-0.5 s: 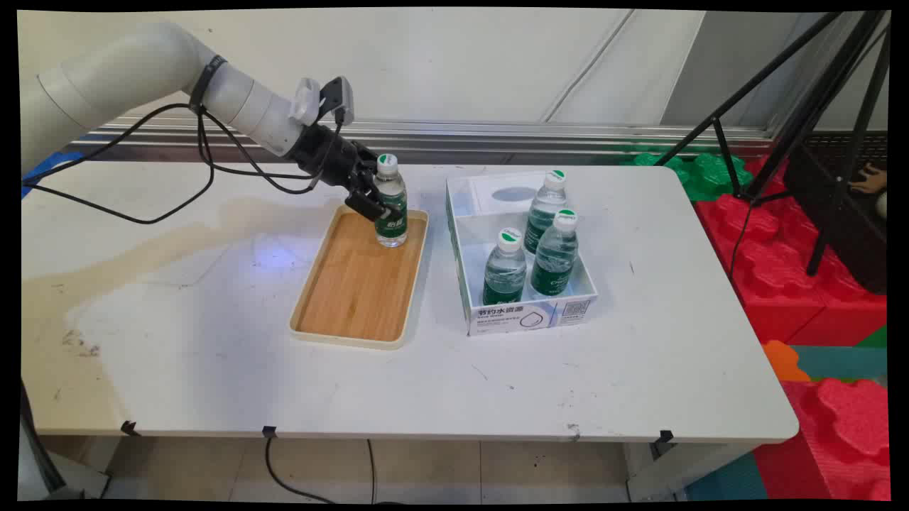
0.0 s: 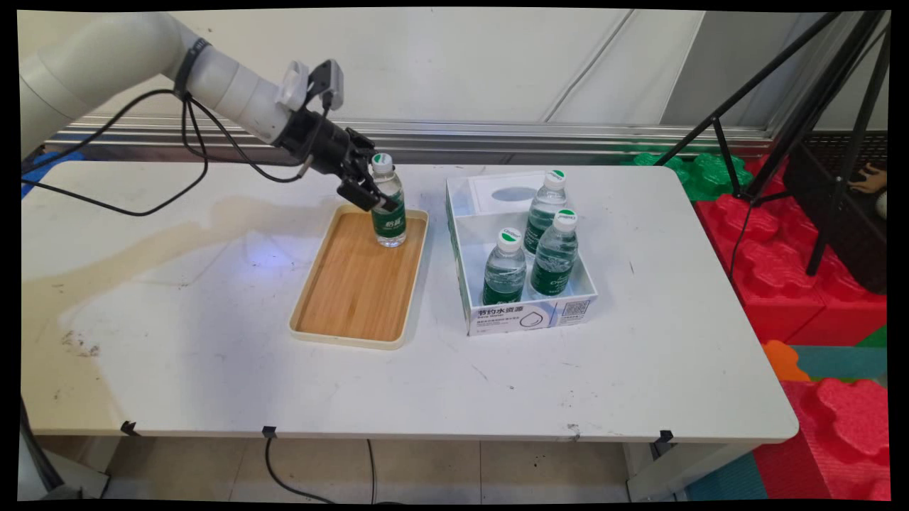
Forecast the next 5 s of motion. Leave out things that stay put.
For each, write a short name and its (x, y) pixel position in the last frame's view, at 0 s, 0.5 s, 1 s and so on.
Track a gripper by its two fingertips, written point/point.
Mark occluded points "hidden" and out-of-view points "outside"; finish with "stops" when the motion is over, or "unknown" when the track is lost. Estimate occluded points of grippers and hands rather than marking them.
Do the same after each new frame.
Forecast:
black robot gripper: (393, 207)/(392, 165) (409, 192)/(408, 150) (424, 177)/(424, 135) (447, 171)/(447, 128) (484, 180)/(483, 138) (512, 203)/(511, 161) (533, 221)/(533, 180) (544, 228)/(547, 191) (548, 226)/(554, 194) (548, 222)/(554, 194) (547, 213)/(552, 188)

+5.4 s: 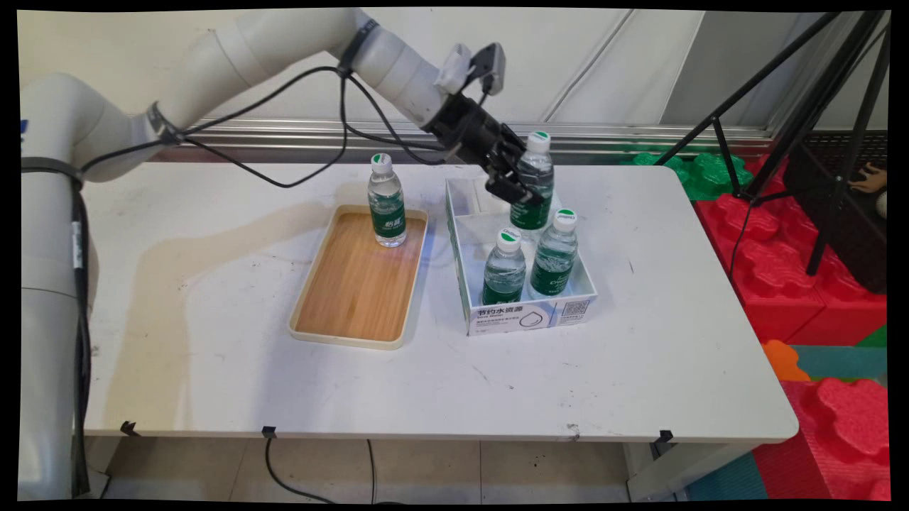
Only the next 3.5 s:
water bottle with green label: (533, 186) (507, 167) (463, 169) (418, 173) (388, 201) (385, 222) (388, 236) (391, 244)
black robot gripper: (537, 199)/(541, 172) (513, 176)/(516, 149) (468, 179)/(473, 150) (423, 184)/(428, 153) (391, 212)/(398, 181) (389, 233)/(396, 203) (394, 248)/(400, 219) (396, 257)/(402, 229)

